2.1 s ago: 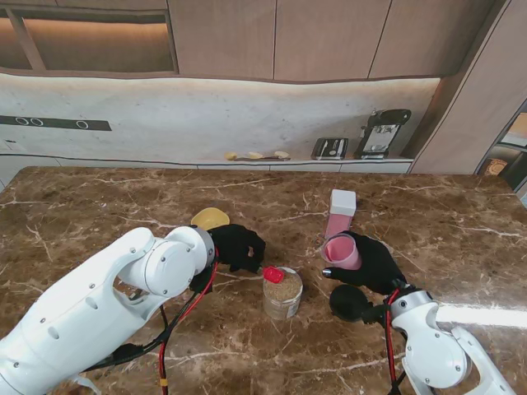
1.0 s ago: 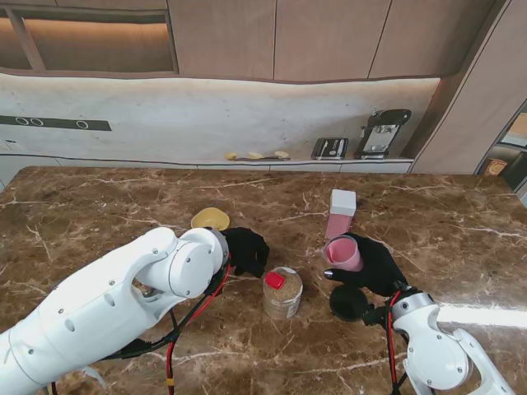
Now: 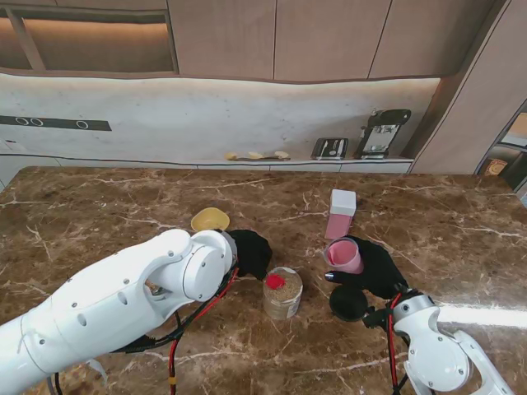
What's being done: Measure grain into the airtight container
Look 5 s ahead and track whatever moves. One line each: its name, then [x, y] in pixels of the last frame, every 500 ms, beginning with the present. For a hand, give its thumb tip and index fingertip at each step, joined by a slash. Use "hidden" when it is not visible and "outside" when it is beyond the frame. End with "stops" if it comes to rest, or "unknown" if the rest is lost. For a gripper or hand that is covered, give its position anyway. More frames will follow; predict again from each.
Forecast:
red scoop: [270, 278] [273, 280] [274, 281] [275, 282] [276, 282] [276, 281] [276, 281] [275, 280] [273, 278] [273, 271] [280, 256]
pink airtight container: [343, 257] [343, 257] [343, 258] [344, 258] [343, 260] [340, 262] [338, 263] [336, 264] [335, 263] stops
left hand: [261, 278]/[265, 271] [266, 281]/[268, 273] [268, 283]/[270, 275] [269, 284]/[271, 276] [269, 284]/[271, 276] [270, 283]/[271, 276] [270, 282]/[270, 275] [267, 281]/[267, 273] [264, 278]/[262, 271] [264, 271]/[260, 264] [272, 256]/[268, 249]
right hand: [328, 276]/[343, 238] [328, 276]/[343, 239] [328, 277]/[343, 239] [329, 278]/[344, 240] [327, 280]/[343, 242] [324, 281]/[340, 244] [322, 283]/[338, 245] [321, 283]/[336, 246] [319, 282]/[335, 245] stops

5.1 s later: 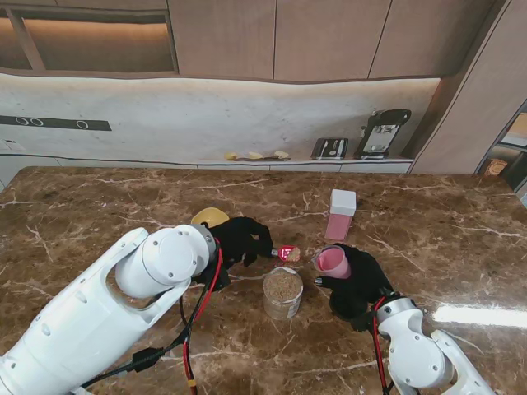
red scoop: [282, 253] [301, 246] [310, 249] [312, 249] [314, 248] [314, 248] [315, 248] [302, 249] [275, 261] [267, 266] [268, 267]
left hand: [274, 253]/[270, 246] [292, 246]/[288, 239] [301, 249]/[297, 241] [304, 249]/[303, 238] [305, 248]/[307, 235] [306, 247]/[311, 234] [307, 248]/[316, 234] [293, 248]/[297, 236] [267, 260]/[270, 248] [261, 266]/[264, 255] [262, 267]/[266, 257]

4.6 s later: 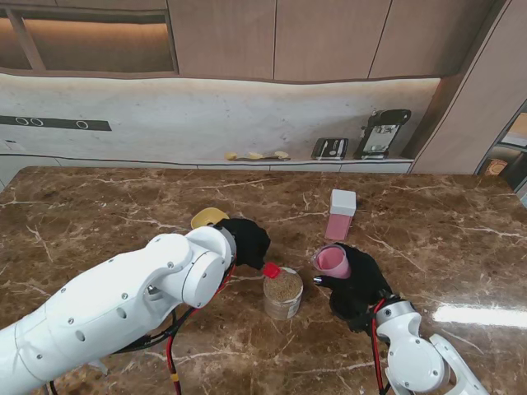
red scoop: [267, 267] [268, 267] [271, 270] [273, 276] [277, 278] [281, 280] stops
left hand: [260, 267]/[264, 256] [263, 267]/[267, 257] [265, 271]/[269, 260] [268, 276]/[272, 266] [273, 279]/[277, 268] [276, 282]/[278, 271] [277, 284]/[279, 273] [278, 284]/[279, 274] [278, 285]/[278, 275] stops

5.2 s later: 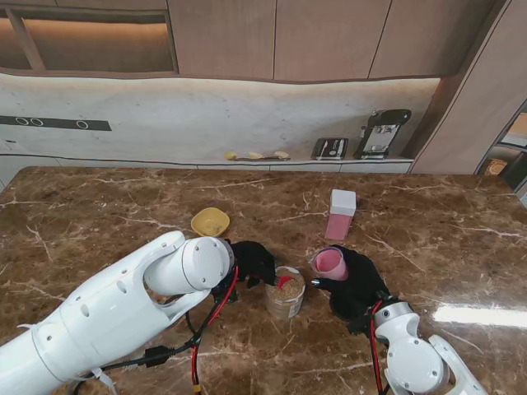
red scoop: [279, 281] [279, 281] [276, 276] [279, 263] [286, 250] [301, 250] [309, 251] stops
left hand: [273, 284]/[273, 274] [272, 282]/[270, 274] [268, 277]/[265, 270] [271, 264]/[267, 256] [277, 251]/[273, 244] [293, 251]/[289, 244] [300, 252]/[298, 243] [301, 252]/[302, 241] [300, 253]/[303, 241] stops

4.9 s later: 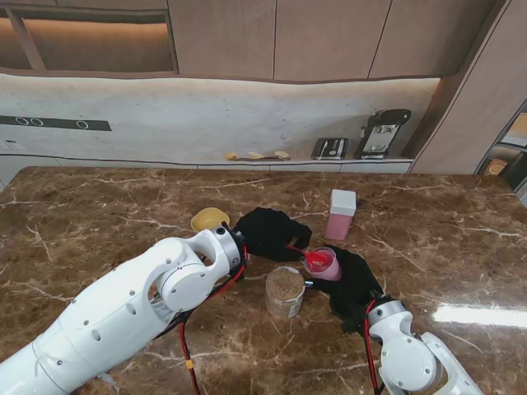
red scoop: [311, 255] [311, 255] [309, 251] [292, 251] [273, 263] [278, 272] [278, 272] [281, 276] [283, 279] stops
left hand: [301, 257]/[305, 244] [301, 256]/[305, 243] [298, 251]/[301, 239] [283, 251]/[283, 240] [265, 263]/[267, 251] [271, 272]/[274, 260] [271, 273]/[275, 262] [275, 281]/[279, 269] [276, 283]/[280, 272] stops

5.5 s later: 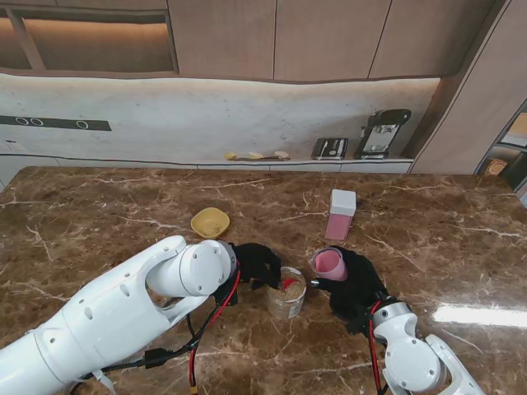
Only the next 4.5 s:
red scoop: [284, 283] [282, 282] [280, 281] [278, 276] [279, 265] [289, 254] [302, 254] [310, 254] stops
left hand: [278, 286]/[278, 276] [276, 286]/[276, 275] [273, 283]/[272, 274] [271, 277]/[268, 269] [271, 266]/[268, 259] [280, 256]/[277, 248] [294, 255]/[291, 246] [300, 255]/[300, 244] [301, 254]/[305, 242] [303, 255]/[309, 242]

